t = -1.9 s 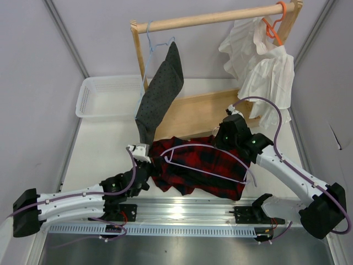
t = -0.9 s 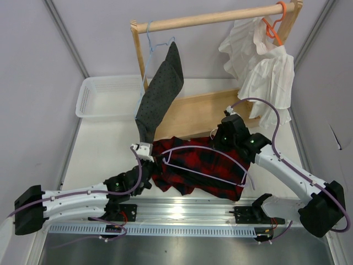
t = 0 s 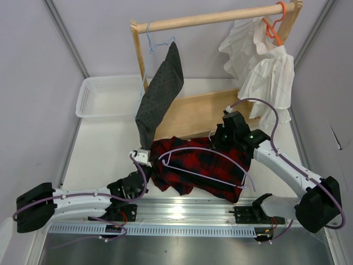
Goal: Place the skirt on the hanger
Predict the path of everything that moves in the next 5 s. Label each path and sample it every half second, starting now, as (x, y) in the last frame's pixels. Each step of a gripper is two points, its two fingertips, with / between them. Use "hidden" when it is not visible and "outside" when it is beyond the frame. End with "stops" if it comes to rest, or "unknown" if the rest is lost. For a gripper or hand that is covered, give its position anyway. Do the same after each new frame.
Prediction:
robot's left gripper: (157, 155)/(157, 155) (158, 152)/(158, 152) (168, 161)/(168, 161) (166, 168)/(166, 168) (164, 164)/(164, 164) (166, 165)/(167, 165) (162, 169)/(167, 169) (162, 169)/(164, 169) (165, 168)/(165, 168) stops
robot's right gripper: (208, 147)/(208, 147) (210, 145)/(210, 145) (216, 141)/(216, 141) (215, 144)/(215, 144) (216, 152)/(216, 152) (215, 152)/(215, 152) (216, 151)/(216, 151) (216, 151)/(216, 151) (218, 152)/(218, 152) stops

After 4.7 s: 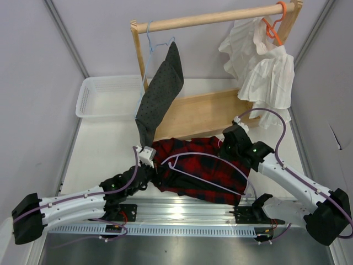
lilac plastic hanger: (210, 169) (210, 170) (211, 170) (211, 170) (211, 171) (210, 172) (209, 171) (208, 170) (208, 166) (208, 161) (209, 155)
robot's left gripper: (167, 168)/(167, 168) (167, 167)/(167, 167) (167, 167)/(167, 167) (166, 165)/(166, 165) (166, 166)/(166, 166) (167, 168)/(167, 168) (167, 168)/(167, 168) (167, 169)/(167, 169) (167, 167)/(167, 167) (167, 162)/(168, 162) (170, 158)/(174, 161)
robot's right gripper: (218, 153)/(218, 153) (220, 152)/(220, 152) (217, 154)/(217, 154) (217, 154)/(217, 154) (215, 155)/(215, 155) (215, 156)/(215, 156) (214, 156)/(214, 156) (212, 154)/(212, 154) (212, 150)/(212, 150) (214, 146)/(214, 146) (218, 138)/(218, 138)

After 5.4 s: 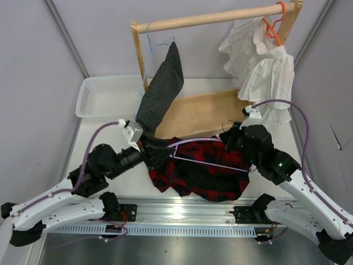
red and black plaid skirt: (200, 168) (199, 166) (199, 166) (199, 166) (199, 165) (198, 164) (195, 161) (191, 134) (190, 128) (197, 121) (199, 117)
lilac plastic hanger: (211, 151) (208, 145) (207, 145) (207, 145) (207, 143) (206, 137) (202, 120) (186, 78) (186, 68) (195, 60) (199, 56)
robot's left gripper: (170, 141)/(176, 148) (193, 111)/(200, 122) (209, 131)/(211, 142) (209, 132)/(211, 141) (209, 132)/(211, 139) (210, 133)/(210, 134) (200, 114)/(201, 115) (175, 69)/(177, 70) (179, 60)/(181, 61) (188, 51)/(190, 52) (192, 47)/(194, 48)
robot's right gripper: (221, 134)/(221, 134) (218, 128)/(218, 128) (217, 127)/(217, 127) (217, 126)/(217, 126) (217, 125)/(217, 125) (216, 121)/(217, 121) (220, 104)/(238, 106) (249, 88)/(268, 95) (245, 85)/(264, 93) stops

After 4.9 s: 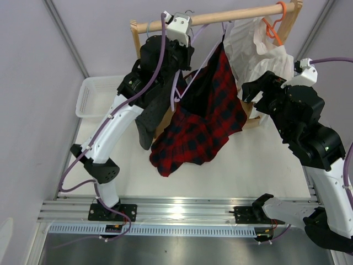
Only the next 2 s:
lilac plastic hanger: (198, 56) (201, 55) (197, 58) (190, 62) (190, 62)
robot's left gripper: (191, 47)/(193, 48) (194, 49)/(196, 49) (190, 50)/(202, 56) (147, 71)/(165, 79) (118, 118)/(133, 120)
robot's right gripper: (245, 84)/(264, 91) (243, 88)/(262, 96) (240, 95)/(259, 103) (230, 107)/(250, 113) (229, 121)/(249, 126)

